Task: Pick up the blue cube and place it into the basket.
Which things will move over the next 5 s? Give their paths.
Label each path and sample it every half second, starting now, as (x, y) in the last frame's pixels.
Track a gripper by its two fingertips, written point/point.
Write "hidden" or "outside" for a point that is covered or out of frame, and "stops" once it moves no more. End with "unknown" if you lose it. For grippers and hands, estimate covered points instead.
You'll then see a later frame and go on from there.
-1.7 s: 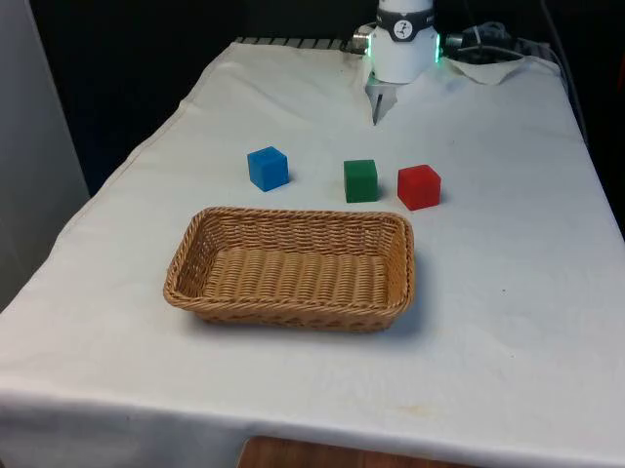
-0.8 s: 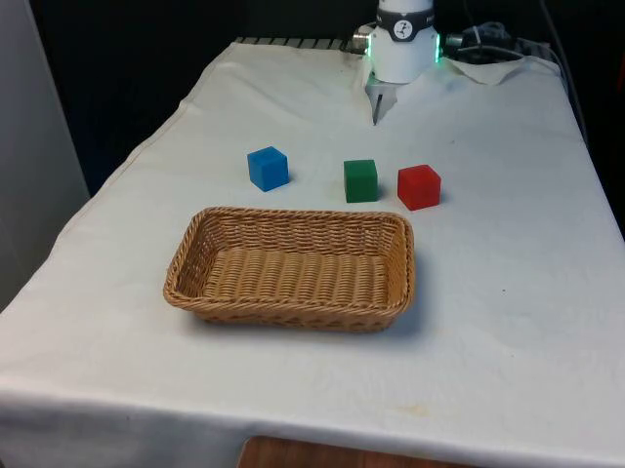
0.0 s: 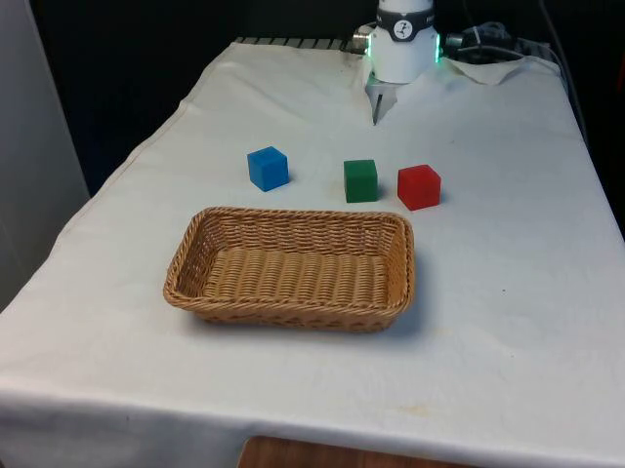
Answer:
black two-finger gripper: outside outside (306, 2)/(367, 4) (292, 17)/(354, 21) (278, 30)/(339, 36) (269, 42)/(328, 51) (252, 47)/(307, 59) (232, 58)/(283, 74) (229, 67)/(277, 86) (227, 77)/(270, 97) (234, 97)/(276, 116)

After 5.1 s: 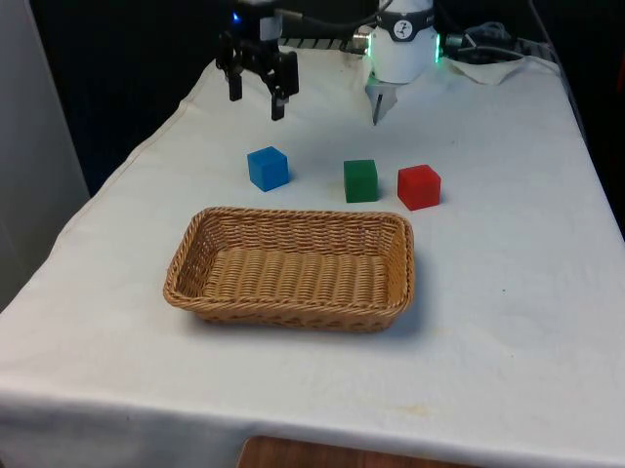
blue cube: (268, 169) (268, 169) (268, 169) (268, 169) (268, 169) (264, 167) (260, 160) (256, 139) (253, 112) (250, 94) (247, 80)
black two-finger gripper: (235, 100)/(277, 120) (244, 121)/(285, 139) (252, 141)/(291, 159) (256, 162)/(294, 181) (248, 166)/(285, 187) (247, 165)/(277, 182) (247, 159)/(273, 174) (244, 137)/(270, 152) (240, 111)/(267, 126) (237, 93)/(264, 109) (234, 80)/(261, 95)

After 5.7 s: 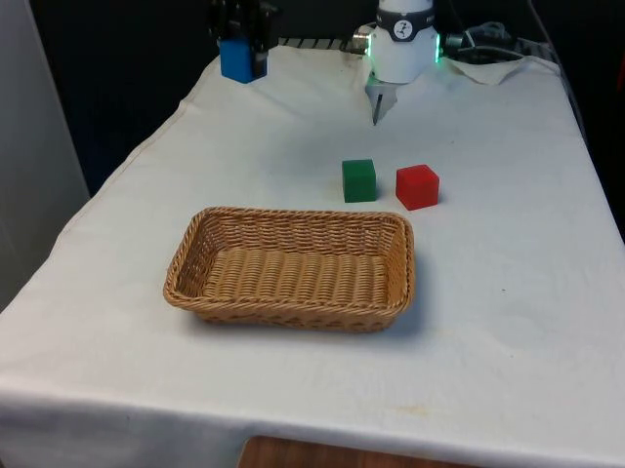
blue cube: (243, 59) (238, 70) (232, 80) (227, 90) (231, 108) (241, 128) (256, 156) (279, 192) (291, 224) (302, 243) (309, 263)
black two-finger gripper: (229, 60)/(258, 75) (223, 72)/(254, 86) (216, 84)/(250, 97) (209, 96)/(246, 107) (213, 115)/(252, 126) (221, 136)/(263, 147) (236, 164)/(279, 175) (257, 202)/(302, 210) (269, 235)/(314, 242) (279, 256)/(326, 260) (287, 274)/(333, 278)

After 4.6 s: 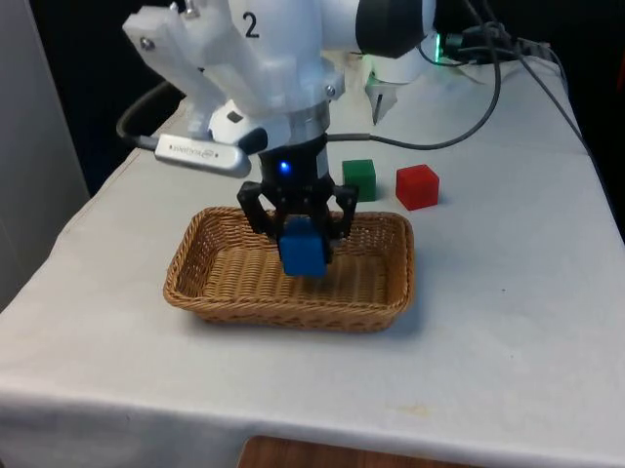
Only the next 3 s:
blue cube: (304, 247) (311, 267) (313, 272) stops
black two-finger gripper: (281, 259)/(328, 263) (288, 278)/(334, 282) (273, 272)/(347, 274) (272, 250)/(349, 251) (271, 202)/(350, 201) (271, 155)/(351, 152) (270, 108)/(353, 103)

